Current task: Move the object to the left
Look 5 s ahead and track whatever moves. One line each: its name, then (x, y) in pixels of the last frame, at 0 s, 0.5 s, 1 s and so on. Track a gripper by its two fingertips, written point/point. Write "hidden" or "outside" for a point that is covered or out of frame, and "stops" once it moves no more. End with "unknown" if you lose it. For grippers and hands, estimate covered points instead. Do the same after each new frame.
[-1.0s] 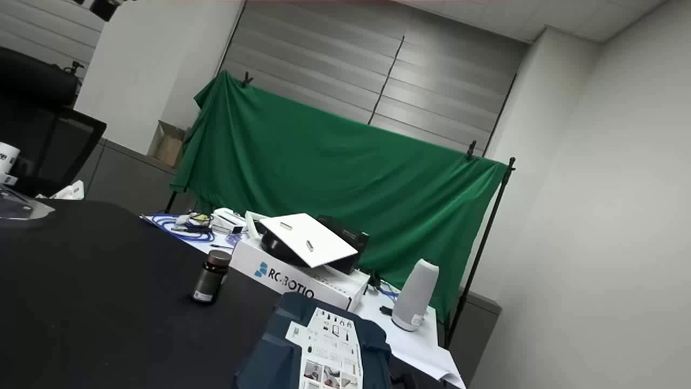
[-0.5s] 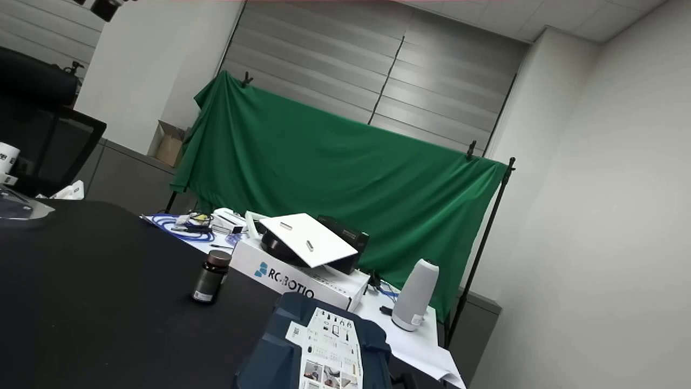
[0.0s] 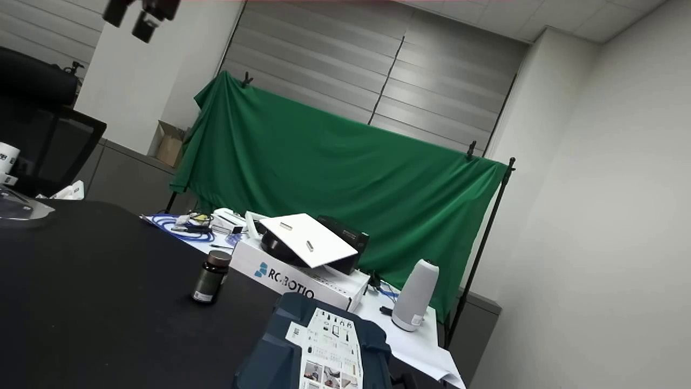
black two-finger gripper: (110, 24)/(140, 40) (206, 94)/(242, 108) (220, 118)/(254, 132) (227, 138)/(261, 154) (230, 171)/(259, 187) (231, 207)/(255, 224) (227, 224)/(244, 241) (223, 238)/(233, 254) (221, 244)/(228, 260) (219, 247)/(227, 262) (218, 249)/(226, 264)

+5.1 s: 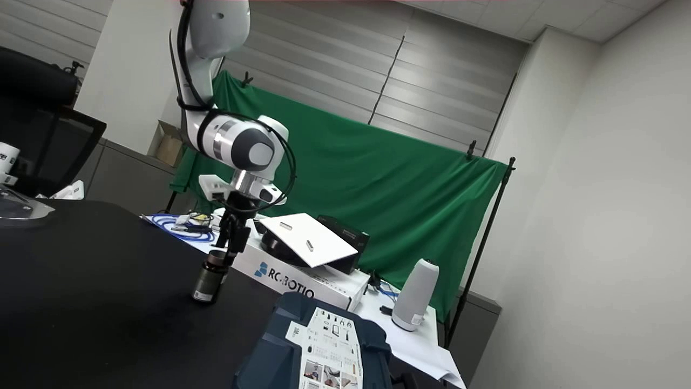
small dark brown bottle: (211, 277) (212, 269) (214, 260) (214, 250) (182, 212) (135, 198) (86, 188) (52, 180) (37, 176) (26, 177) (16, 183)
black two-finger gripper: (218, 250)/(226, 265) (220, 243)/(223, 256) (222, 236)/(220, 248) (222, 228)/(215, 237) (195, 191)/(182, 198) (149, 178)/(135, 182) (99, 170)/(85, 170) (68, 162)/(51, 160) (54, 159)/(36, 155) (44, 161)/(24, 156) (33, 168)/(12, 161)

